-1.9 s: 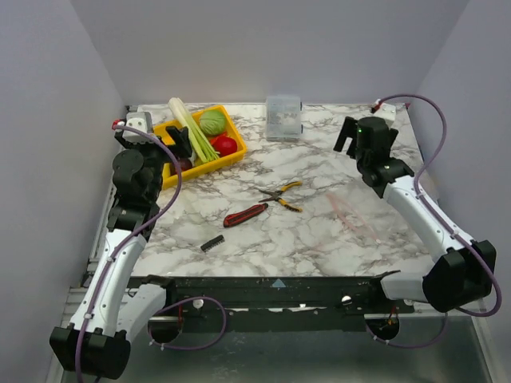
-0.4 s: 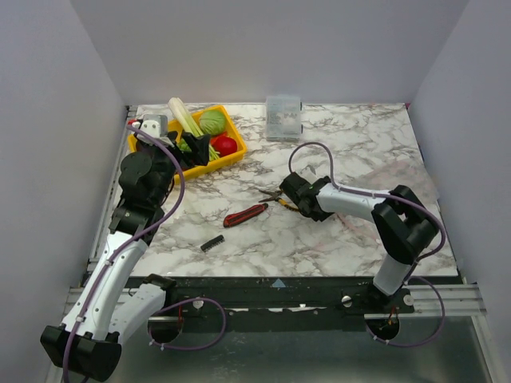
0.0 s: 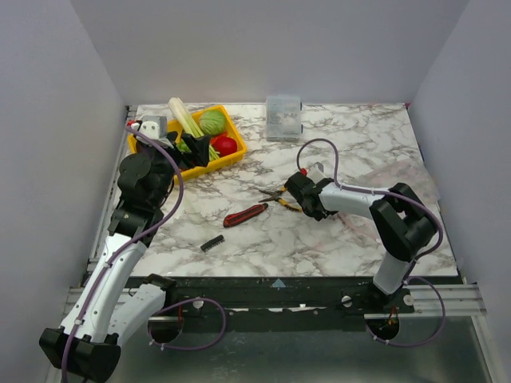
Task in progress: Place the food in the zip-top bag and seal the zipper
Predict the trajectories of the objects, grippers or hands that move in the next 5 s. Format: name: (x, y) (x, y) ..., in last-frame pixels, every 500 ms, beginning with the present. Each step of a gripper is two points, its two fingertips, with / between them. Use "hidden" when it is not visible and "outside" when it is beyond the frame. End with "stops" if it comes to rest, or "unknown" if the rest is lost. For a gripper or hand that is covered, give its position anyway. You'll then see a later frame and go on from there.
clear zip-top bag: (385, 198) (379, 187) (370, 179) (363, 179) (361, 180) (362, 180) (364, 180) (363, 180) (359, 180) stops
robot's left gripper: (178, 132)/(209, 134) (178, 132)/(209, 134) (223, 143)/(246, 148) (296, 193)/(317, 200) (304, 189)/(322, 192) (327, 183)/(327, 183) (326, 187)/(326, 187) (313, 184)/(325, 184) (237, 159)/(260, 155) (200, 141)/(222, 127) (214, 139)/(230, 123)
robot's right gripper: (347, 203)/(350, 200) (350, 192)/(350, 192) (342, 174)/(343, 174) (337, 180)/(337, 180) (336, 179)/(336, 179) (335, 185)/(344, 186) (348, 190)/(348, 190) (357, 184)/(357, 184) (352, 181)/(352, 181) stops

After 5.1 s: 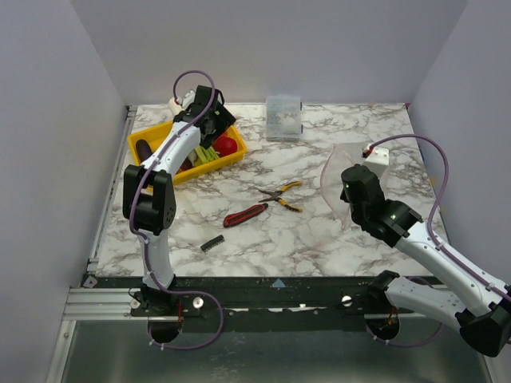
celery stalk: (194, 132) (194, 132) (193, 132) (193, 132) (197, 137) (201, 144) (204, 144) (203, 143) (204, 142) (202, 143) (199, 144)
red tomato: (226, 146) (227, 147) (227, 147) (226, 148) (227, 147) (228, 147) (223, 141) (215, 138) (216, 129) (218, 133) (220, 137)
robot's left gripper: (214, 141)/(231, 124) (219, 154)/(233, 137) (220, 155)/(230, 137) (220, 153)/(226, 141) (210, 134)/(220, 123) (222, 158)/(233, 151) (210, 141)/(221, 133) (203, 144)/(214, 137) (208, 133)/(219, 125) (211, 137)/(222, 129) (203, 143)/(223, 131)

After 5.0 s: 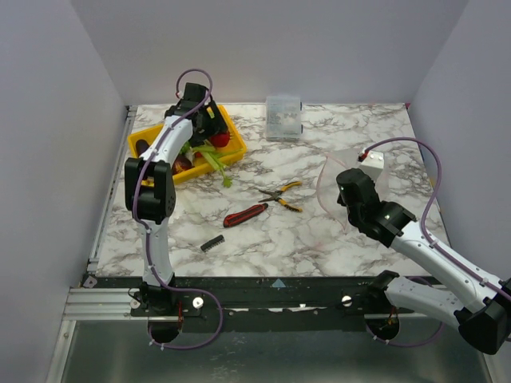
clear zip-top bag: (353, 186) (352, 186) (352, 187) (352, 187) (351, 187) (351, 187) (351, 187) (351, 187) (351, 187) (346, 189) (333, 191)
celery stalk: (199, 144) (200, 143) (201, 141) (200, 143) (199, 143) (199, 142) (202, 143) (203, 144) (196, 136) (224, 148) (259, 137)
robot's left gripper: (203, 143)/(223, 131) (196, 135)/(218, 126) (190, 144)/(209, 128) (203, 141)/(211, 121) (196, 148)/(205, 128) (190, 147)/(202, 126) (201, 150)/(210, 131) (206, 151)/(209, 144) (199, 136)/(203, 131) (226, 146)/(229, 143) (267, 135)/(269, 136)
robot's right gripper: (348, 186)/(348, 186) (347, 186)/(348, 186) (347, 186)/(347, 186) (346, 186)/(346, 186) (346, 186)/(346, 186) (346, 186)/(346, 186) (346, 186)/(346, 186) (346, 186)/(346, 186) (346, 186)/(346, 186) (339, 188)/(339, 188) (328, 183)/(328, 183)

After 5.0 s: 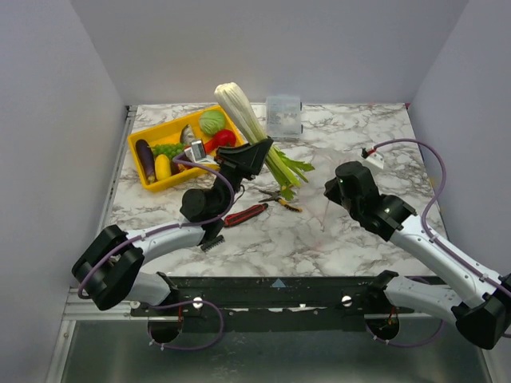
clear zip-top bag: (333, 191) (327, 192) (326, 194) (322, 192) (319, 191) (318, 190) (318, 191) (323, 190) (335, 177) (329, 189) (327, 191)
celery stalk: (259, 137) (263, 129) (272, 140) (282, 149) (286, 148) (290, 154) (289, 167) (301, 196) (312, 206) (303, 205) (304, 207)
robot's left gripper: (267, 135)/(269, 136) (275, 125)/(276, 127) (281, 139)/(283, 141) (289, 147)/(293, 149) (292, 145)/(297, 147) (293, 148)/(299, 151) (282, 152)/(303, 161) (275, 161)/(299, 173) (269, 168)/(293, 181) (268, 205)/(283, 210) (287, 222)/(297, 224)
robot's right gripper: (327, 183)/(328, 183) (320, 185)/(320, 185) (322, 181)/(322, 181) (316, 178)/(316, 178) (316, 175)/(316, 175) (315, 172)/(315, 172) stops

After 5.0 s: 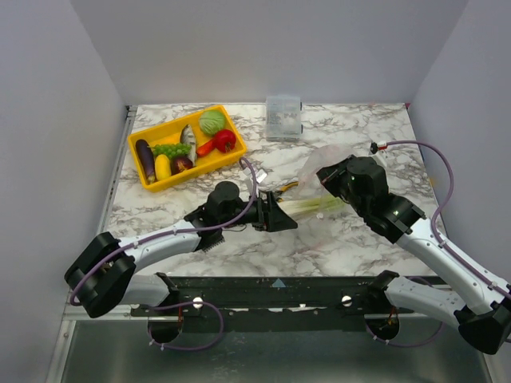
clear zip-top bag: (327, 191) (324, 180) (319, 177) (316, 181) (310, 189) (304, 201) (305, 203) (309, 205) (339, 195) (313, 181) (308, 168)
celery stalk: (304, 207) (303, 199) (315, 187) (314, 190) (310, 197) (306, 207) (305, 210) (308, 212) (342, 211) (323, 199) (311, 184)
robot's left gripper: (287, 222)/(297, 223) (290, 216)/(295, 217) (300, 199)/(307, 200) (306, 202)/(312, 202) (287, 203)/(304, 205) (270, 201)/(280, 205) (275, 217)/(280, 218) (290, 224)/(290, 224) (322, 219)/(322, 219) (285, 184)/(285, 184) (277, 177)/(277, 177)
robot's right gripper: (318, 170)/(318, 170) (316, 171)/(316, 171) (305, 170)/(305, 170) (303, 171)/(303, 171) (309, 175)/(309, 176) (310, 175)/(310, 175) (310, 175)/(310, 175) (315, 176)/(315, 176) (331, 164)/(331, 164) (296, 156)/(296, 156) (300, 142)/(300, 142)

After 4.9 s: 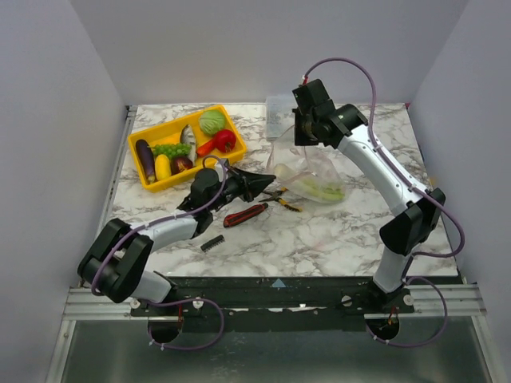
clear zip-top bag: (307, 168) (312, 166) (345, 189) (342, 191) (341, 189) (343, 191) (343, 192) (343, 192) (342, 192) (339, 191) (335, 190)
celery stalk: (310, 184) (314, 182) (347, 196) (345, 199) (344, 197) (347, 199) (348, 199) (349, 199) (347, 199) (339, 199) (333, 197)
dark red piece of food: (181, 165) (181, 165) (181, 165) (181, 165) (181, 165) (181, 165) (182, 165) (182, 165) (206, 145) (282, 183) (302, 182)
robot's left gripper: (276, 176)/(276, 176) (302, 159)/(302, 159) (309, 179)/(310, 175) (268, 182)/(276, 176) (182, 160)/(202, 152) (169, 159)/(188, 150) (171, 165)/(190, 158) (172, 166)/(188, 160) (187, 148)/(202, 140) (269, 182)/(279, 186) (297, 177)/(307, 181)
robot's right gripper: (299, 141)/(299, 141) (320, 150)/(320, 150) (345, 168)/(345, 168) (340, 167)/(340, 167) (339, 164)/(339, 164) (338, 167)/(339, 167) (337, 168)/(337, 168) (337, 169)/(337, 169) (336, 168)/(336, 168) (328, 170)/(328, 170) (326, 166)/(326, 166)

